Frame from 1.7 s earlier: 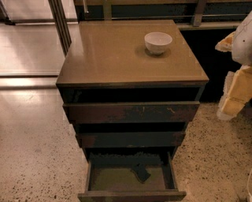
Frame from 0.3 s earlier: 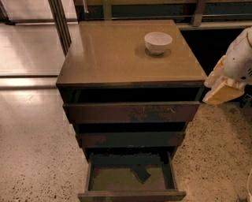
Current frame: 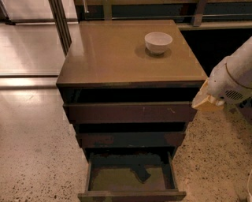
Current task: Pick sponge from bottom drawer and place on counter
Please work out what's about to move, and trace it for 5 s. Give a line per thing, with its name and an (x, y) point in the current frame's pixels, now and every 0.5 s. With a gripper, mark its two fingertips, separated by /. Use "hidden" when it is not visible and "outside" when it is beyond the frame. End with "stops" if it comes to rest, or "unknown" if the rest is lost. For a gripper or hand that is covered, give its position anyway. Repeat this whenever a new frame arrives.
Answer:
robot gripper: (193, 102)/(193, 107) (180, 122)/(179, 126) (169, 138)/(168, 142) (169, 141)/(168, 144) (165, 146)/(164, 149) (161, 151)/(160, 154) (158, 150)/(157, 153) (157, 152)/(156, 154) (154, 157)/(153, 160) (149, 163)/(148, 165) (149, 163)/(148, 166)

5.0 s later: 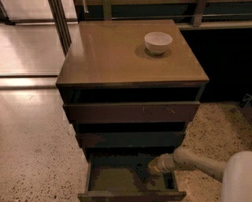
green and yellow sponge: (141, 173) (141, 173) (141, 173) (141, 173) (141, 173) (141, 173) (141, 173) (141, 173) (141, 173) (143, 169) (144, 156)
robot gripper: (149, 163)/(148, 166) (147, 167)/(146, 170) (147, 167)/(144, 175) (148, 165)/(142, 181) (148, 165)/(140, 183) (147, 165)/(139, 184) (146, 166)/(139, 184) (143, 167)/(138, 183) (143, 166)/(139, 182) (144, 162)/(140, 177) (146, 151)/(143, 165)

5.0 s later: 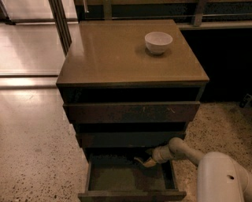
green and yellow sponge: (144, 156) (144, 156) (145, 156) (147, 157) (148, 157) (148, 158) (147, 159) (148, 155) (150, 148) (151, 142) (151, 138)
robot gripper: (146, 151)/(143, 165) (146, 151)/(143, 165) (147, 151)/(144, 165) (148, 150)/(146, 165) (150, 150)/(148, 166) (149, 150)/(148, 166) (148, 151)/(148, 167) (148, 146)/(150, 164) (150, 137)/(154, 158) (150, 132)/(155, 152) (150, 128)/(155, 149)

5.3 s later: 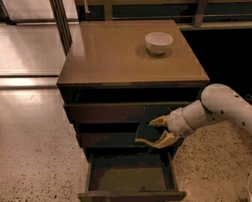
green and yellow sponge: (150, 135) (152, 126) (151, 115) (150, 101) (148, 88) (145, 84) (143, 76) (140, 70) (137, 67) (135, 67) (135, 67)
robot gripper: (149, 124)/(154, 146) (150, 115)/(156, 138) (150, 103)/(155, 126) (148, 89)/(154, 112) (147, 75)/(154, 99) (145, 71)/(150, 94) (143, 65)/(147, 85) (142, 60)/(144, 79) (140, 58)/(141, 75) (138, 58)/(139, 76) (137, 59)/(138, 76)

